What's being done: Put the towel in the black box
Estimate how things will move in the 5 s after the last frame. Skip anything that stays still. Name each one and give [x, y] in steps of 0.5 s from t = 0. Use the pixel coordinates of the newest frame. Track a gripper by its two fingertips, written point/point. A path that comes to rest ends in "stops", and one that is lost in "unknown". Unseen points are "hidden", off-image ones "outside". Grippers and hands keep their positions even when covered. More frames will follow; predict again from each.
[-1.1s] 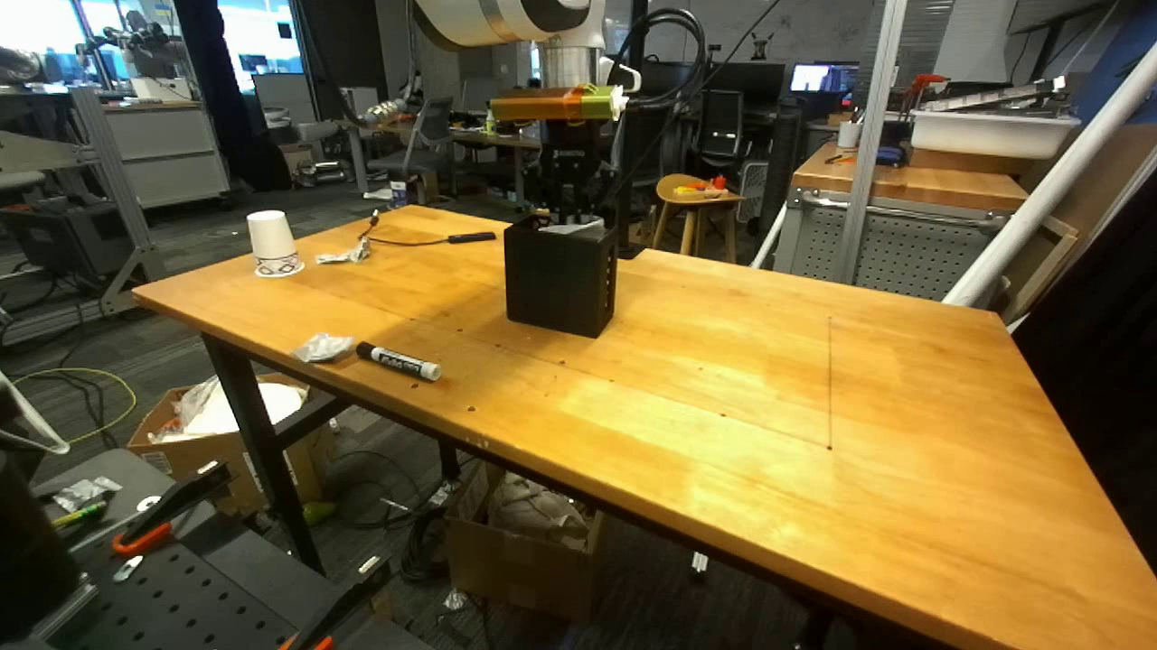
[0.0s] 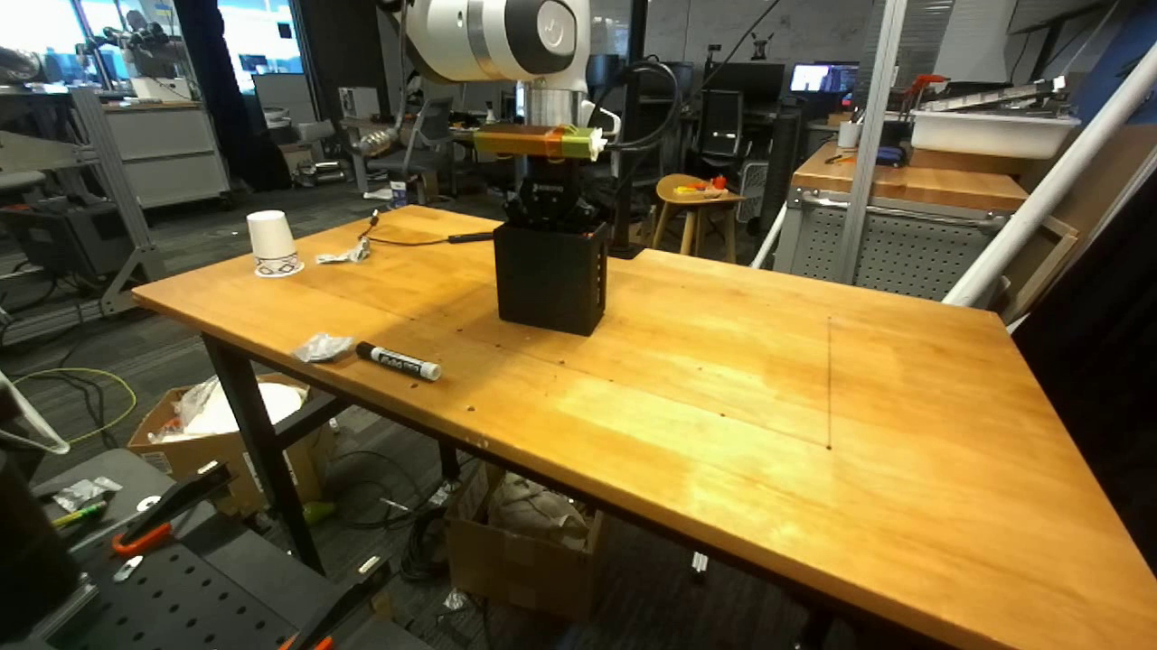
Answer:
gripper: [550, 276]/[547, 275] [550, 282]/[540, 279] [578, 265]/[541, 257] [565, 243]/[559, 242] [562, 238]/[554, 236] [568, 233]/[548, 230] [561, 233]/[557, 232] [574, 232]/[549, 228] [589, 209]/[558, 205] [575, 202]/[575, 201] [580, 223]/[579, 223]

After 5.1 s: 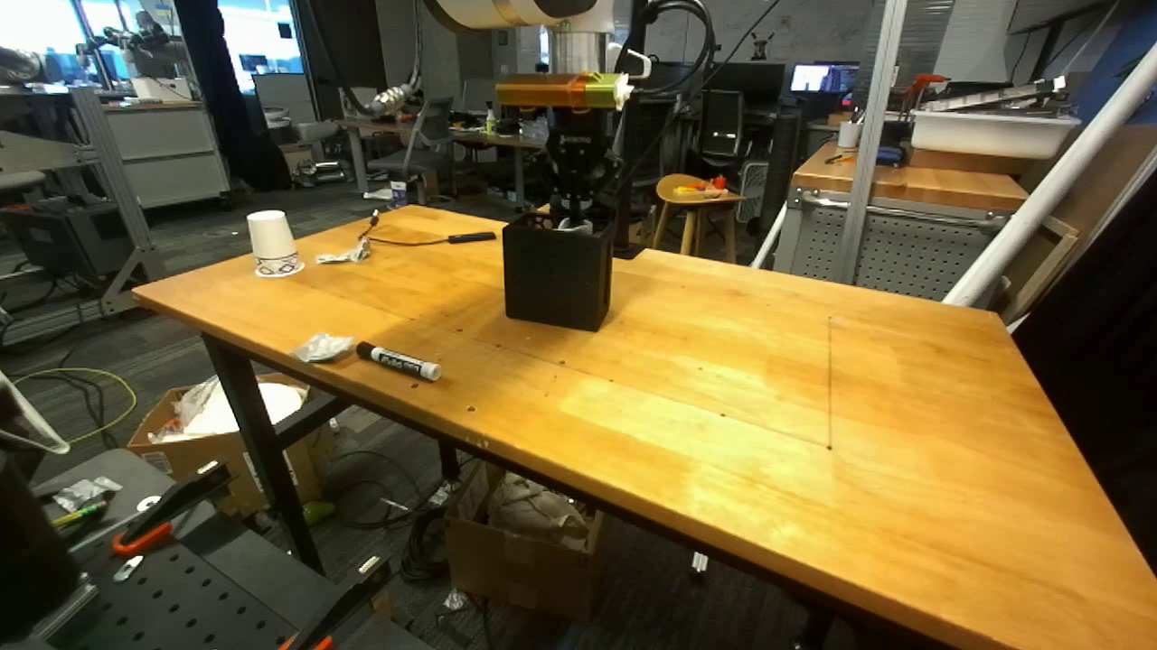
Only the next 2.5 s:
gripper: [579, 229]/[579, 229] [565, 274]/[564, 274] [560, 283]/[560, 283] [560, 273]/[560, 273] [567, 212]/[566, 212] [572, 170]/[571, 169]

